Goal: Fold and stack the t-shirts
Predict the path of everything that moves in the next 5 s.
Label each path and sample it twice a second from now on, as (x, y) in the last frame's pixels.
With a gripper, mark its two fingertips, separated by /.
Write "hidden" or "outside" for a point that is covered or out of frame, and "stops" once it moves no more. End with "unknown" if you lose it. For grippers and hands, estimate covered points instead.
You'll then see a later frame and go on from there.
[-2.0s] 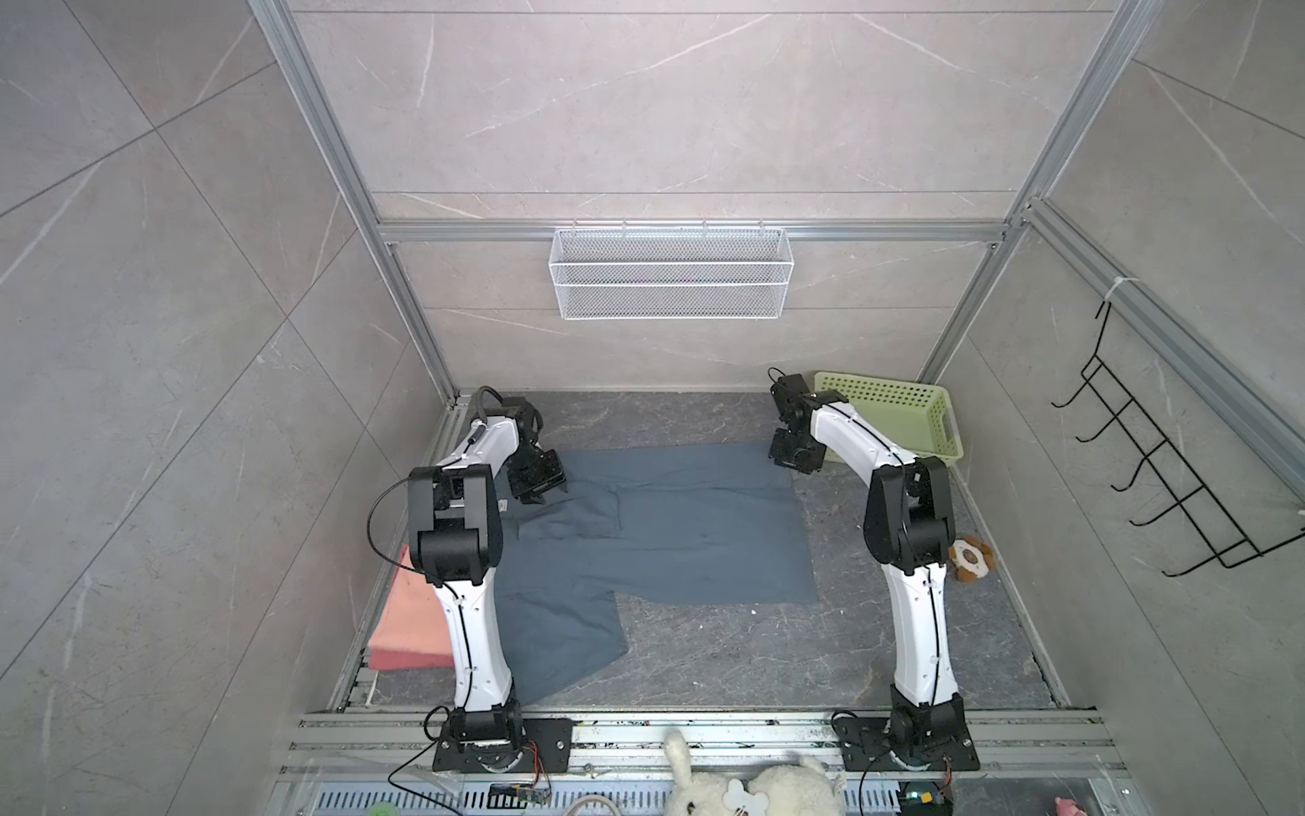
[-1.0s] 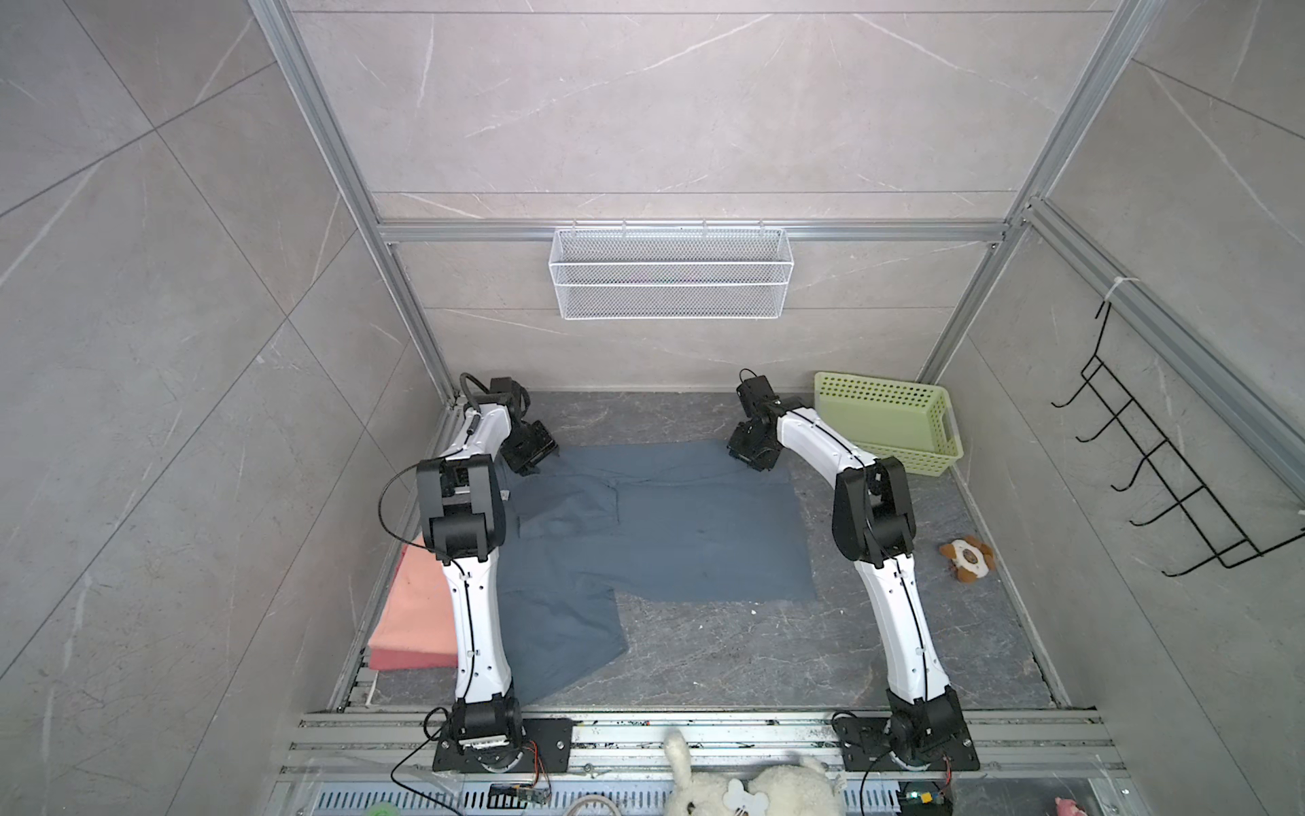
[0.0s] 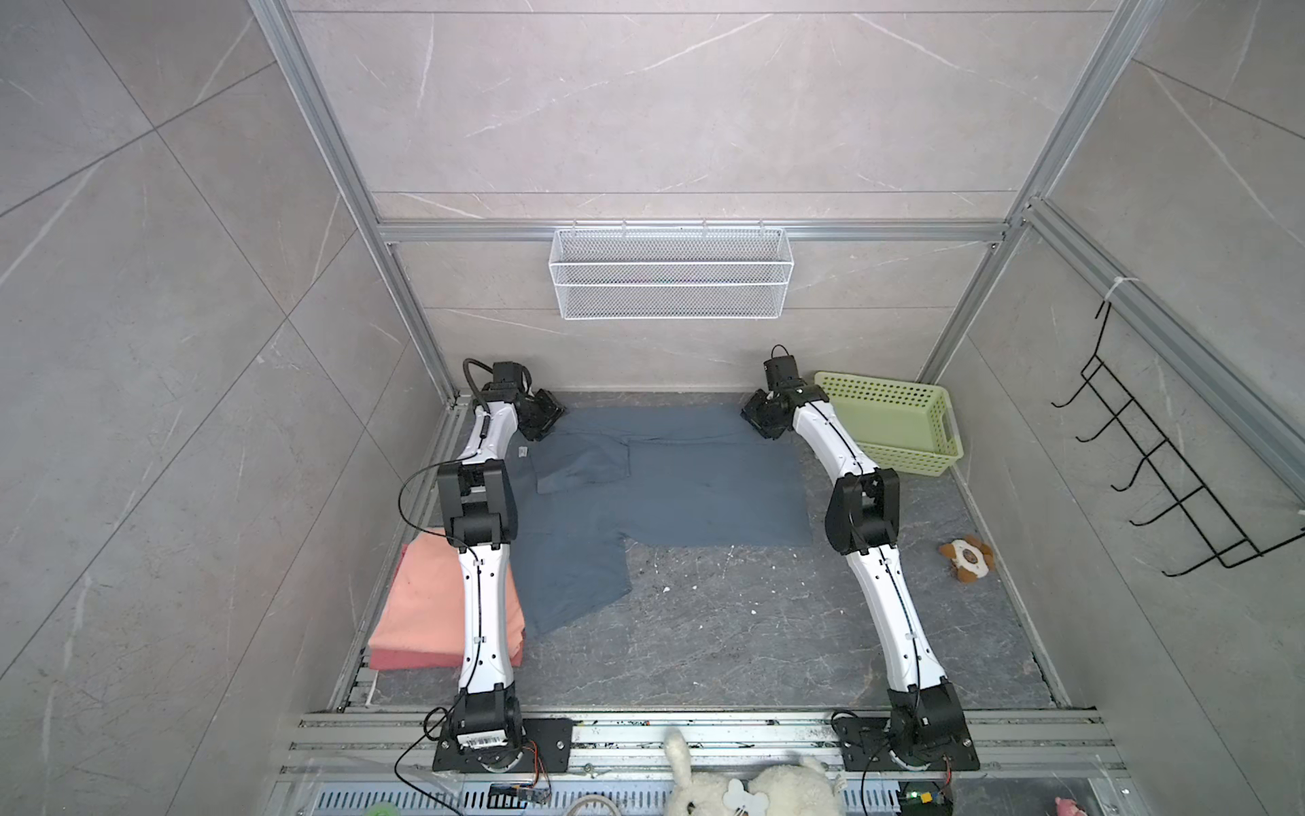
robot's left gripper: (556, 427)/(569, 411) (544, 413)/(561, 397) (535, 525)/(557, 507) (528, 612)/(554, 592) (528, 624)/(554, 606) (522, 634)/(547, 616) (530, 631)/(548, 618) (540, 621)/(540, 621) (540, 609)/(540, 609) (536, 584)/(536, 584) (527, 488)/(528, 488)
robot's right gripper: (743, 415)/(755, 425) (738, 388)/(761, 400) (769, 474)/(794, 489) (794, 516)/(819, 536) (802, 519)/(827, 541) (806, 519)/(831, 542) (806, 517)/(831, 540) (812, 532)/(839, 559) (799, 532)/(820, 555) (806, 540)/(806, 540) (799, 490)/(799, 490)

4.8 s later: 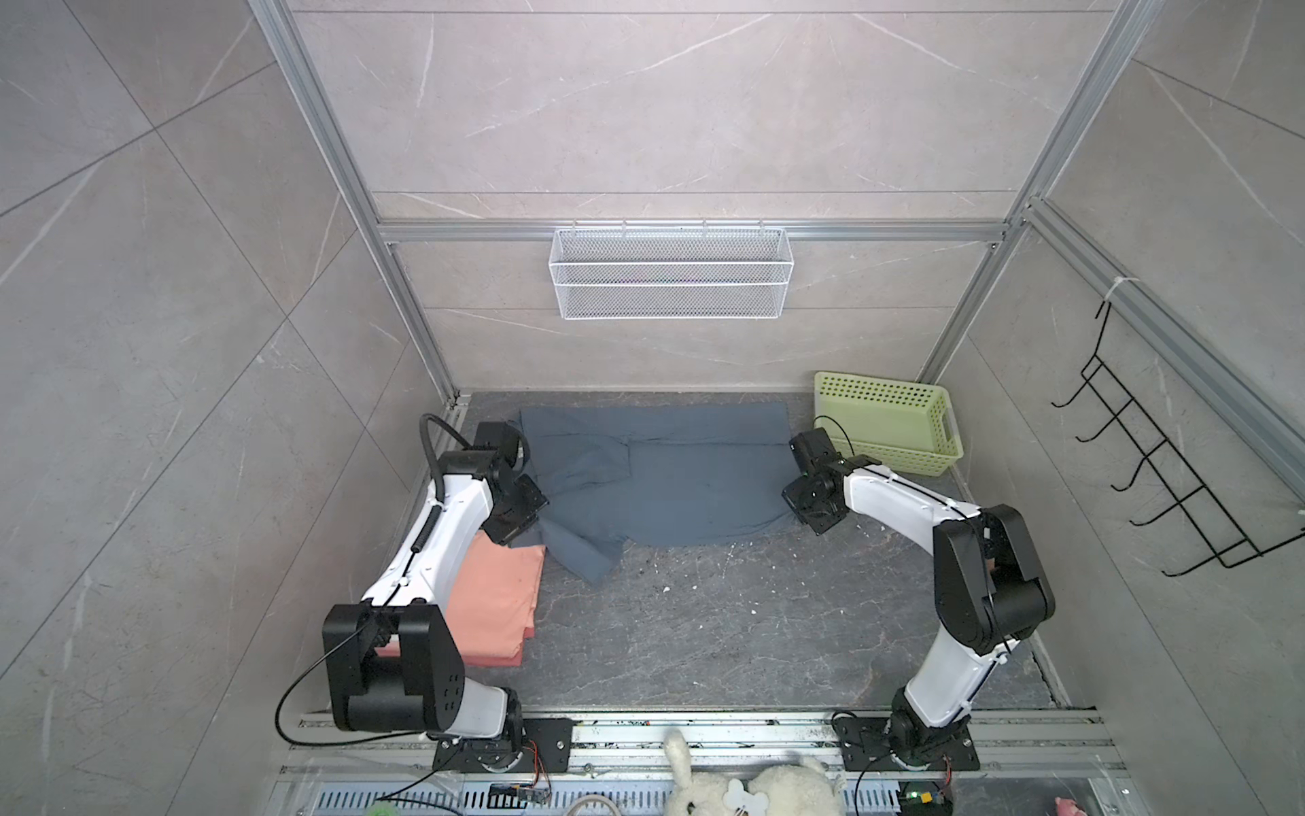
blue-grey t-shirt: (646, 481) (650, 461) stops
robot's left gripper: (529, 524)/(529, 524) (536, 441)/(536, 441) (540, 412)/(540, 412) (526, 407)/(526, 407) (535, 400)/(535, 400) (542, 408)/(542, 408) (540, 407)/(540, 406) (527, 425)/(539, 408) (547, 440)/(563, 420) (554, 472)/(570, 452) (550, 459)/(565, 439)
robot's right gripper: (802, 513)/(802, 513) (794, 474)/(794, 475) (795, 454)/(795, 455) (796, 457)/(796, 457) (790, 453)/(790, 454) (790, 449)/(793, 455) (785, 435)/(796, 454) (779, 418)/(793, 437) (738, 399)/(757, 420) (720, 403)/(740, 421) (721, 420)/(740, 438)

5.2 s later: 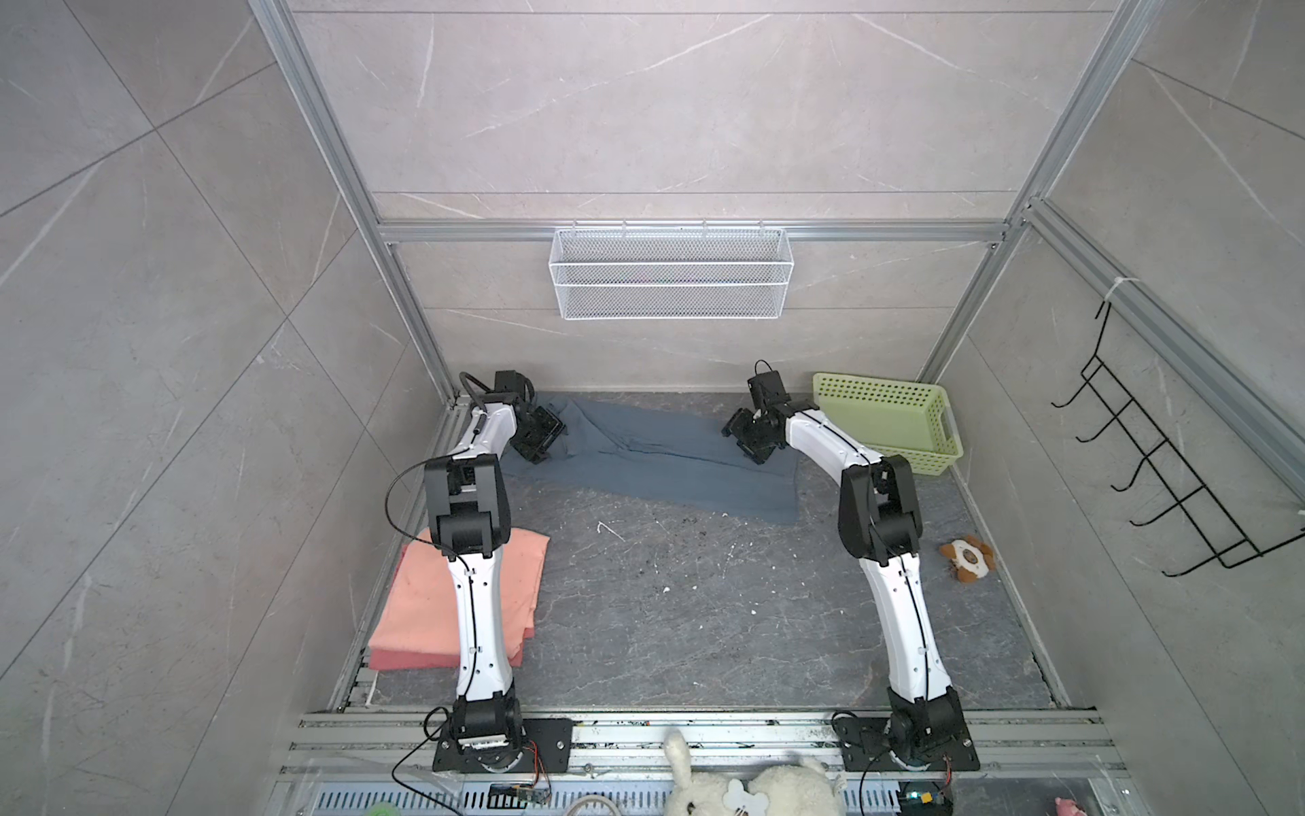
blue-grey t-shirt: (657, 457) (686, 493) (714, 520) (719, 527) (720, 528) (712, 536) (705, 541) stops
robot's left gripper: (552, 454)/(567, 434) (575, 446)/(592, 428) (640, 446)/(658, 431) (641, 443)/(661, 430) (628, 449)/(651, 436) (631, 455)/(652, 441) (652, 438)/(671, 425) (650, 437)/(669, 423) (653, 433)/(672, 418) (626, 536)/(655, 520) (620, 655)/(642, 641)
robot's right gripper: (724, 436)/(744, 454) (732, 494)/(754, 514) (747, 542)/(770, 564) (737, 559)/(763, 579) (734, 561)/(761, 580) (720, 578)/(750, 594) (681, 598)/(713, 609) (681, 602)/(716, 611) (690, 575)/(731, 582) (745, 559)/(787, 577) (761, 639)/(794, 653)

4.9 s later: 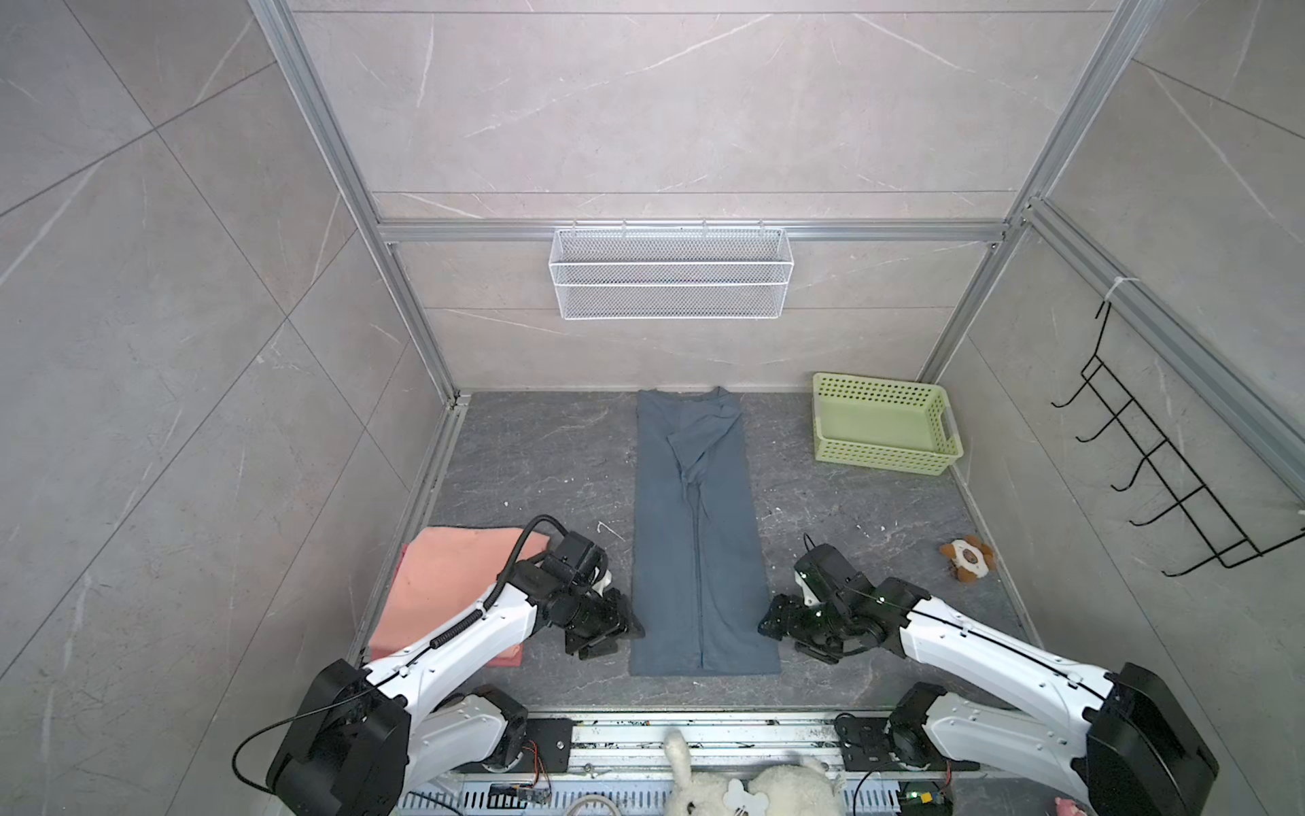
blue-grey t-shirt: (697, 541) (697, 541) (697, 541) (697, 529) (695, 508) (693, 486) (693, 479) (693, 479) (693, 479) (693, 479) (693, 499)
robot's left gripper: (618, 648)/(642, 634) (622, 680)/(640, 669) (629, 667)/(633, 664) (638, 652)/(638, 652) (659, 587)/(660, 587) (652, 500)/(652, 500) (644, 481)/(644, 481) (624, 480)/(640, 463) (607, 526)/(631, 502) (624, 573)/(645, 549) (642, 555)/(648, 546)
robot's right gripper: (759, 631)/(793, 646) (751, 665)/(777, 677) (762, 666)/(770, 669) (768, 656)/(770, 657) (756, 587)/(758, 587) (742, 521)/(744, 522) (732, 493)/(735, 494) (734, 467)/(758, 482) (754, 521)/(778, 539) (750, 562)/(772, 583) (739, 547)/(750, 560)

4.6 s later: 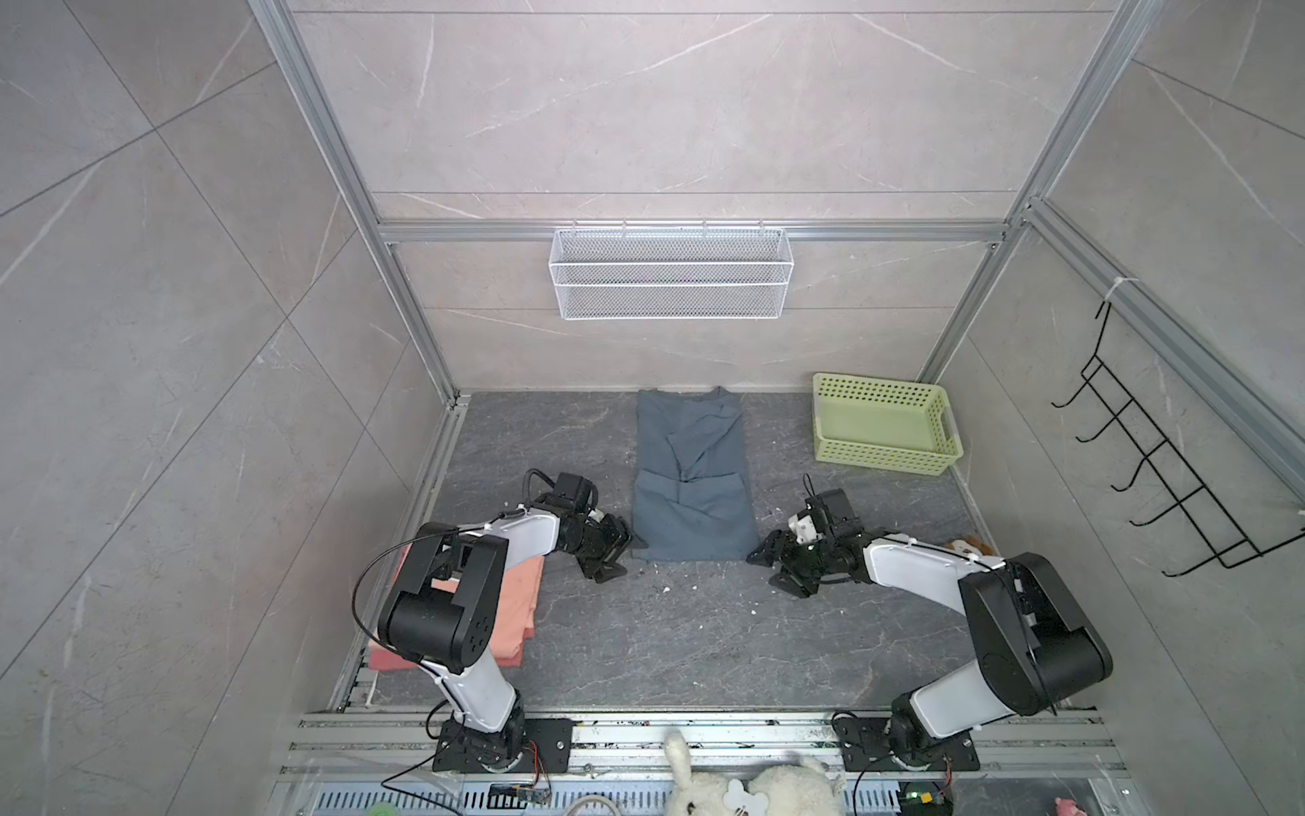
blue-grey t-shirt: (693, 479) (693, 502) (693, 524) (693, 547) (692, 518) (688, 498) (693, 489) (699, 481) (705, 486) (709, 493) (705, 511)
robot's left gripper: (627, 571)/(647, 547) (644, 552)/(647, 548) (642, 566)/(642, 565) (641, 630)/(642, 630) (655, 571)/(655, 570) (652, 462)/(653, 462) (656, 450)/(658, 446) (648, 445)/(655, 426) (652, 469)/(666, 452) (656, 518)/(667, 508) (627, 558)/(648, 540)
robot's right gripper: (748, 561)/(769, 581) (742, 550)/(749, 558) (750, 573)/(751, 573) (771, 625)/(771, 626) (760, 568)/(761, 568) (735, 467)/(736, 467) (725, 455)/(725, 455) (754, 461)/(755, 462) (749, 453)/(759, 468) (729, 472)/(744, 485) (730, 511)/(749, 526)

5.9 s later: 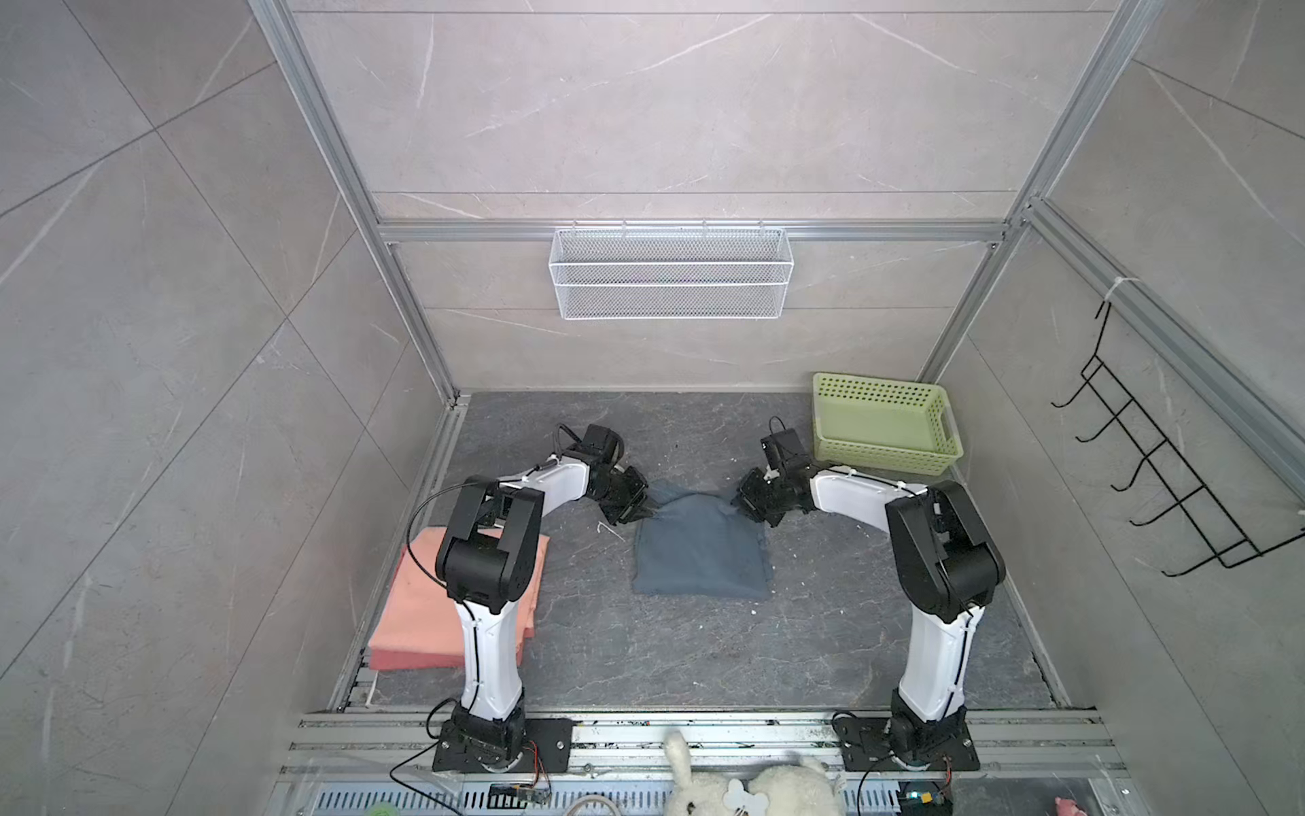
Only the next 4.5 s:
blue-grey t-shirt: (699, 543) (699, 543) (699, 524) (699, 523) (699, 522) (699, 522) (702, 521) (705, 514) (701, 512) (693, 514)
robot's left gripper: (653, 512)/(658, 507) (655, 493)/(655, 492) (670, 469)/(671, 467) (646, 465)/(661, 441) (628, 505)/(653, 485) (621, 560)/(646, 541) (647, 550)/(648, 549) (660, 518)/(660, 517) (659, 519)/(660, 518) (635, 537)/(653, 514)
robot's right gripper: (732, 503)/(738, 509) (741, 494)/(742, 495) (745, 486)/(747, 488) (751, 465)/(764, 482) (696, 475)/(716, 486) (691, 507)/(714, 514) (690, 507)/(724, 513) (675, 571)/(714, 545) (668, 561)/(701, 532) (677, 550)/(681, 546)

